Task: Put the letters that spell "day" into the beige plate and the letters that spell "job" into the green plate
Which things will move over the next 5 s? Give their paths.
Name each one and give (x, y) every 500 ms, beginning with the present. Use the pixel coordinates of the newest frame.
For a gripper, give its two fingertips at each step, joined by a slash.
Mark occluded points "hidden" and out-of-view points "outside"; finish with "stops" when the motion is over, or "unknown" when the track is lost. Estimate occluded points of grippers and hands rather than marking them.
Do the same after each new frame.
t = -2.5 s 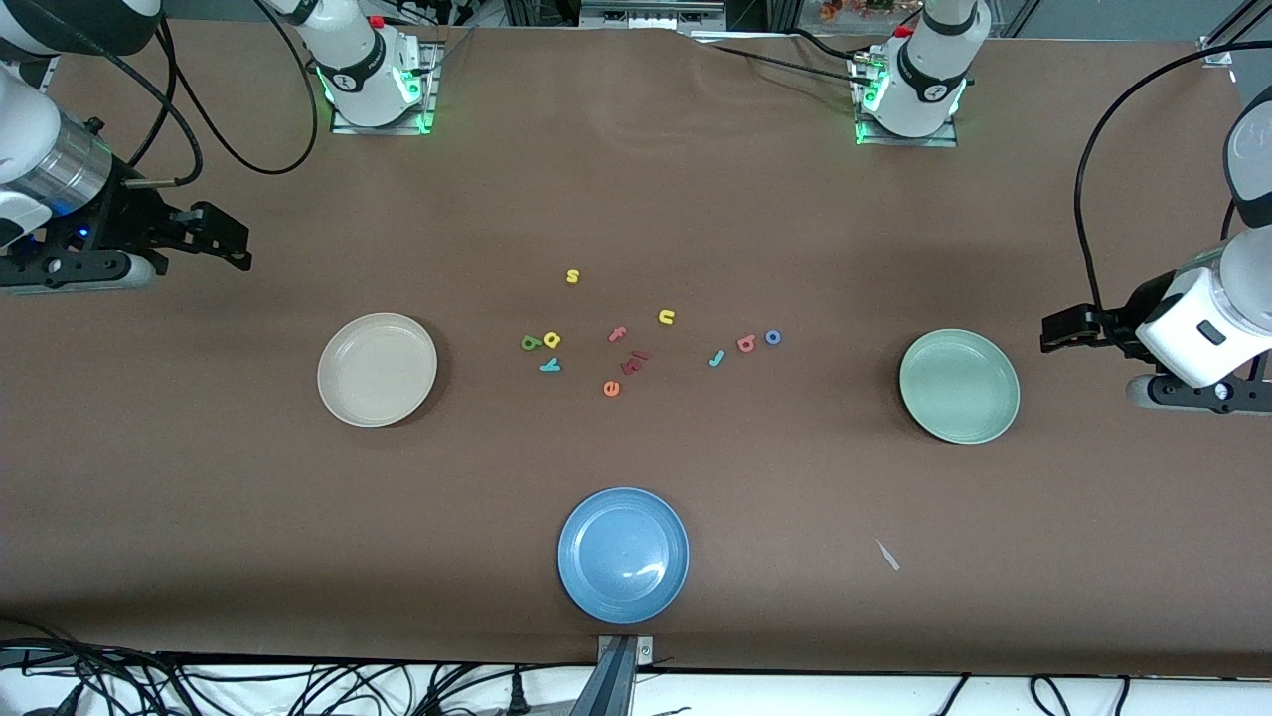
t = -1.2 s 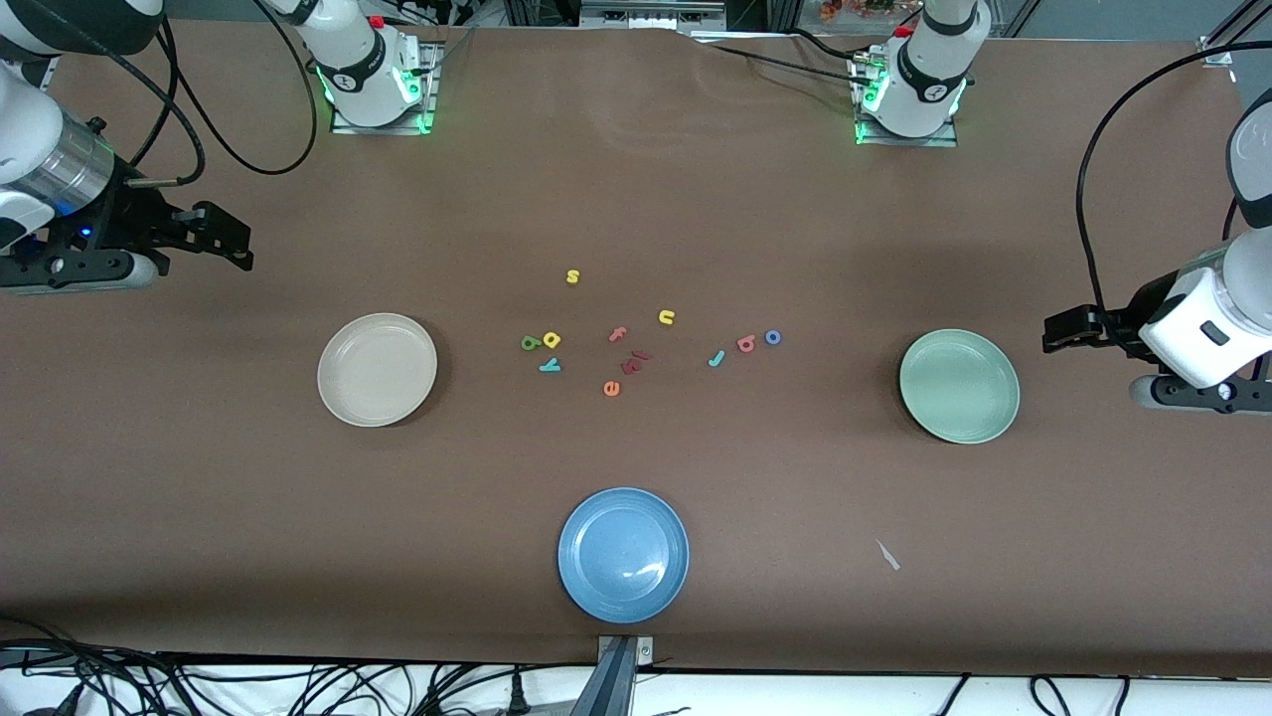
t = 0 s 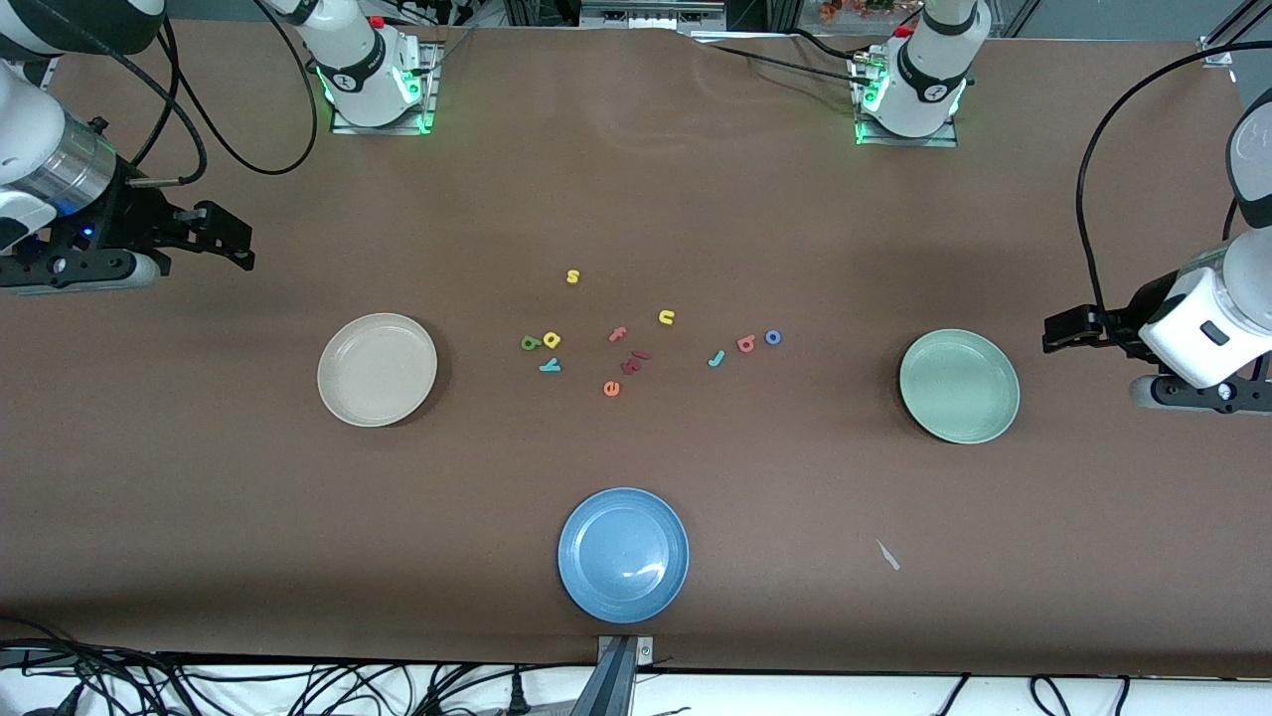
robot's left gripper: (1047, 344)/(1125, 348) (1050, 344)/(1127, 348) (1050, 344)/(1128, 348) (1050, 344)/(1128, 348) (1050, 344)/(1128, 348) (1050, 344)/(1128, 348) (1050, 344)/(1128, 348) (1051, 344)/(1128, 348) (1028, 321)/(1102, 326) (899, 312)/(959, 313) (782, 330)/(834, 323)
robot's right gripper: (173, 268)/(249, 264) (178, 268)/(254, 263) (185, 268)/(261, 262) (185, 268)/(261, 262) (185, 268)/(261, 262) (185, 268)/(261, 262) (185, 268)/(261, 262) (196, 265)/(272, 257) (285, 273)/(355, 259) (400, 298)/(458, 268) (463, 333)/(503, 297)

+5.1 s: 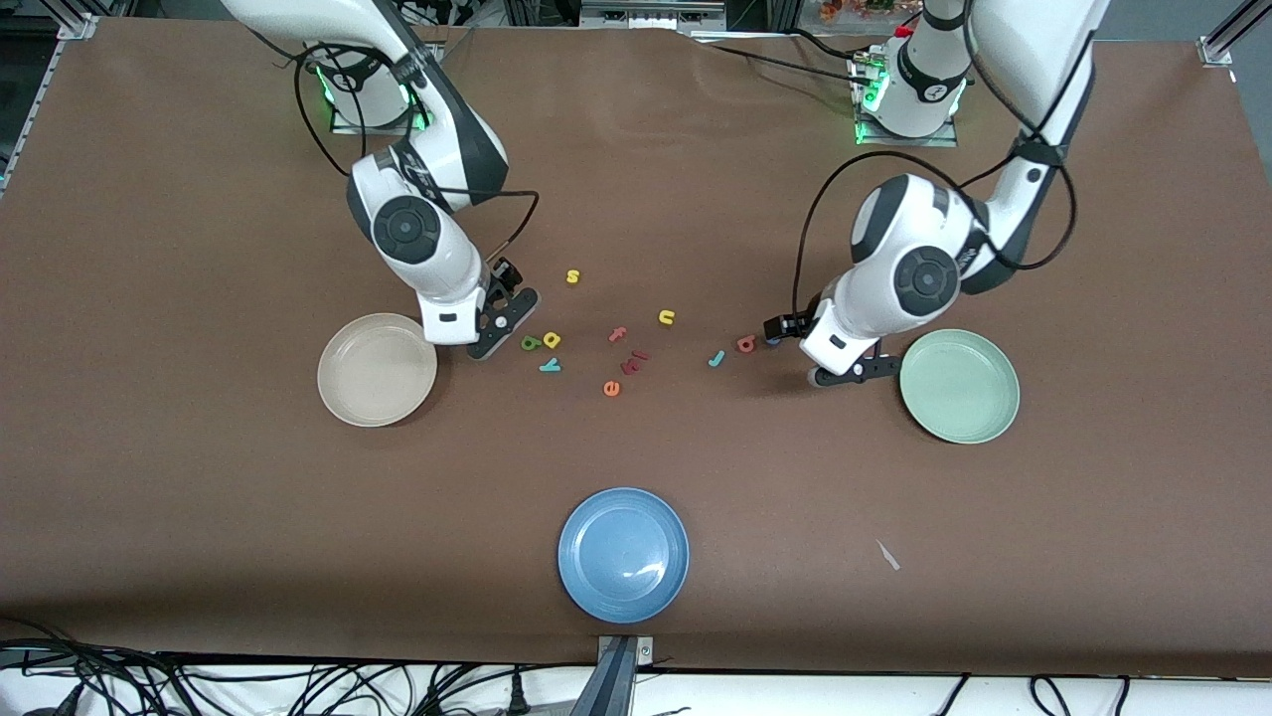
green letter d: (529, 342) hidden hidden hidden hidden hidden hidden hidden hidden (382, 352) (382, 352)
blue letter o: (773, 336) hidden hidden hidden hidden hidden hidden hidden hidden (944, 358) (944, 358)
robot's left gripper: (776, 332)/(827, 324) (769, 342)/(797, 335) (764, 346)/(789, 339) (758, 341)/(781, 334) (764, 339)/(778, 334) (804, 331)/(817, 327) (952, 342)/(966, 338) (940, 358)/(957, 353) (892, 339)/(944, 330) (770, 332)/(815, 318) (729, 331)/(759, 319)
robot's right gripper: (470, 333)/(506, 298) (496, 350)/(515, 320) (517, 352)/(533, 324) (519, 353)/(535, 325) (525, 346)/(531, 334) (493, 353)/(501, 341) (373, 361)/(384, 349) (364, 356)/(379, 340) (403, 343)/(442, 324) (456, 319)/(496, 328) (518, 315)/(549, 335)

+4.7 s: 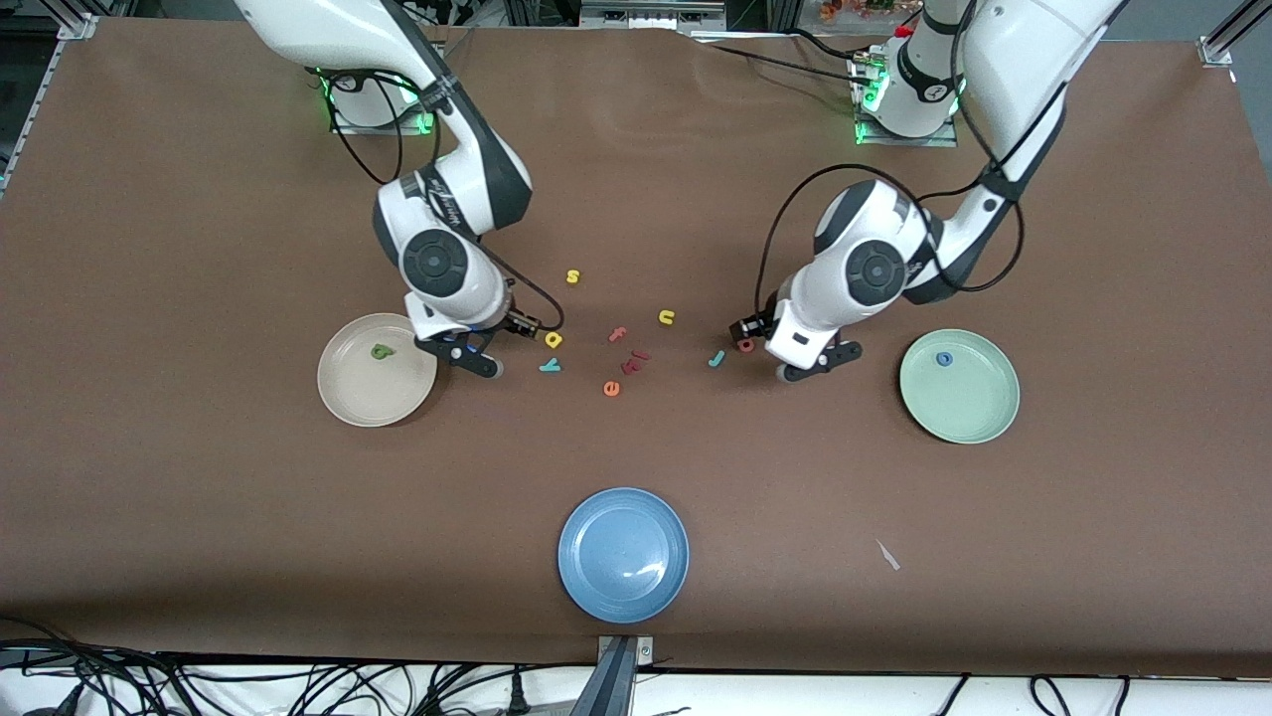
robot's left gripper: (741, 333)/(779, 320) (731, 335)/(761, 324) (731, 337)/(759, 326) (735, 337)/(754, 328) (739, 336)/(749, 331) (742, 356)/(757, 347) (739, 361)/(760, 348) (745, 365)/(765, 351) (749, 366)/(764, 356) (755, 368)/(766, 361) (821, 354)/(834, 348)
robot's right gripper: (485, 315)/(522, 331) (528, 318)/(558, 337) (535, 324)/(563, 344) (545, 331)/(565, 345) (550, 335)/(562, 343) (494, 317)/(509, 322) (385, 342)/(401, 343) (344, 373)/(360, 372) (338, 368)/(386, 362) (409, 363)/(452, 327) (479, 366)/(510, 321)

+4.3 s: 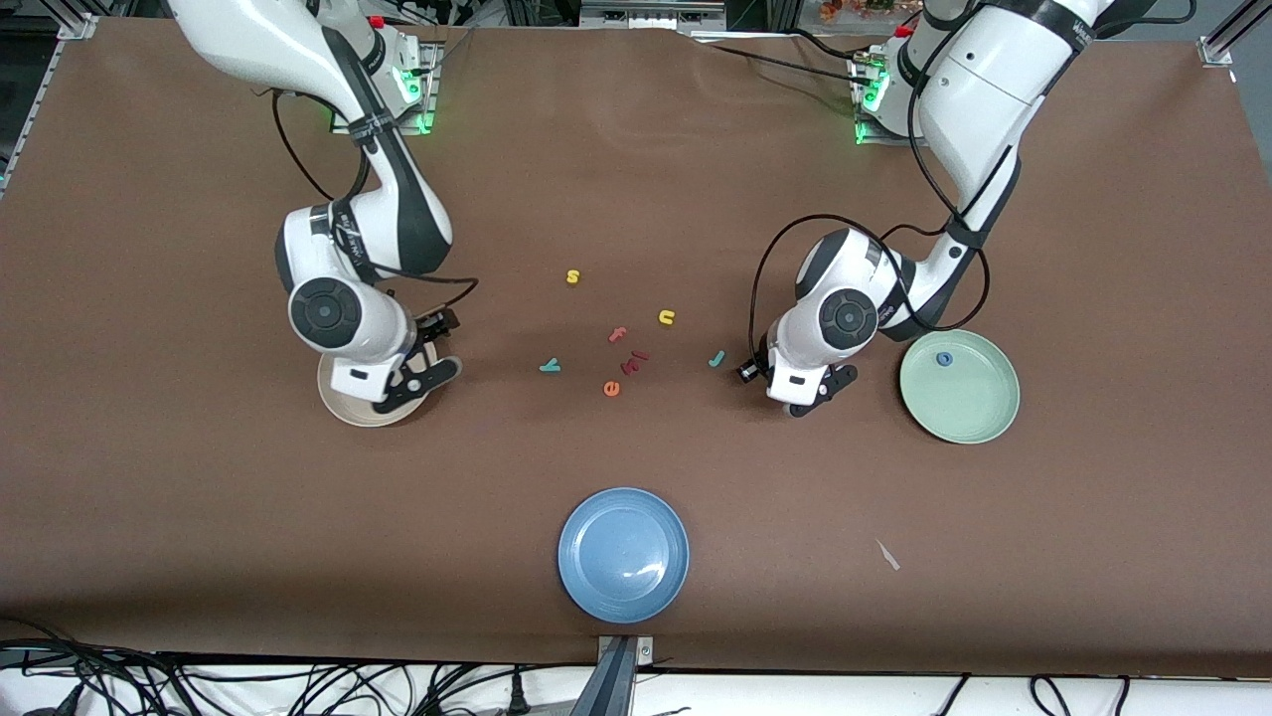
robot's left gripper: (751, 366)/(764, 357) (784, 367)/(796, 360) (918, 341)/(932, 337) (988, 336)/(1002, 333) (975, 344)/(1006, 338) (871, 323)/(925, 310) (747, 347)/(792, 334) (714, 363)/(753, 353) (705, 355)/(739, 346) (706, 358)/(731, 352) (710, 360)/(726, 356)
robot's right gripper: (391, 358)/(440, 332) (463, 363)/(496, 319) (505, 374)/(533, 331) (533, 386)/(558, 351) (540, 381)/(559, 354) (541, 380)/(556, 358) (543, 376)/(551, 365) (522, 382)/(530, 371) (420, 385)/(431, 375) (391, 386)/(417, 366) (366, 388)/(418, 359)

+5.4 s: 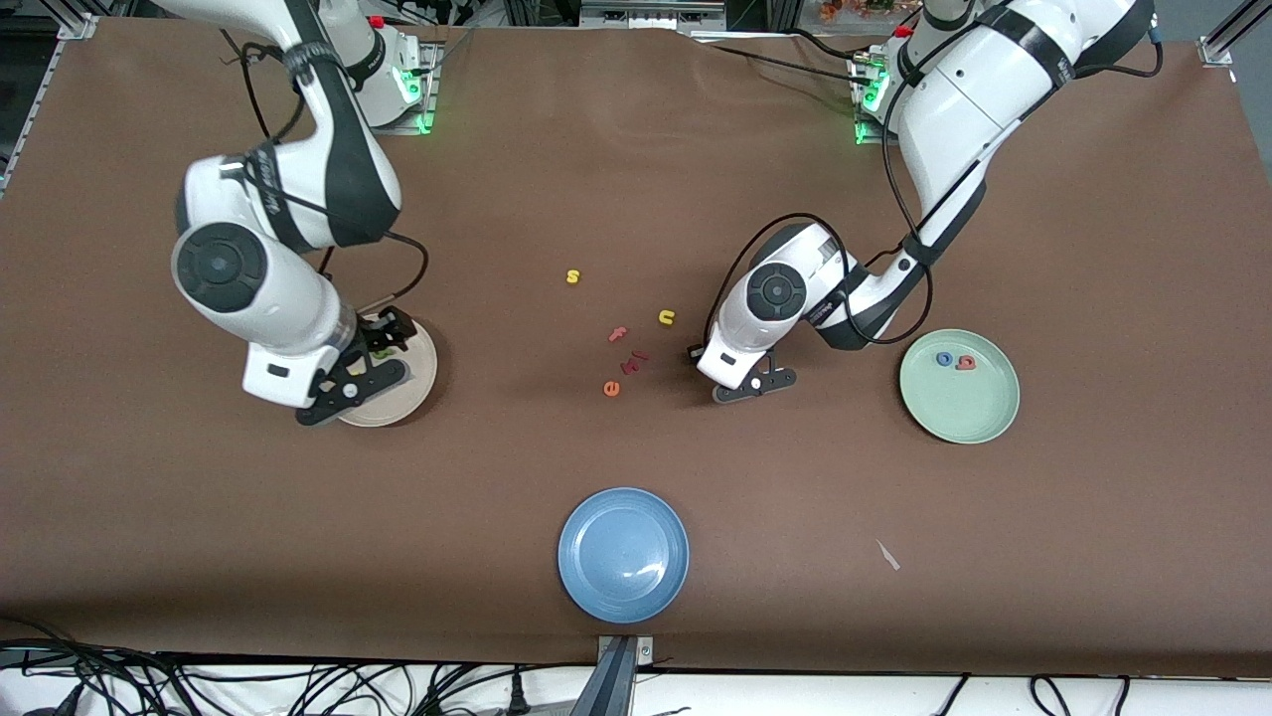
robot's left gripper: (714, 359)/(723, 357) (736, 361)/(741, 359) (847, 350)/(854, 348) (936, 351)/(943, 349) (934, 363)/(952, 359) (985, 362)/(1043, 353) (1033, 372)/(1103, 362) (1034, 366)/(1101, 355) (1038, 371)/(1105, 353) stops
robot's right gripper: (338, 374)/(398, 345) (226, 333)/(300, 324) (137, 252)/(211, 252) (138, 245)/(215, 243) stops

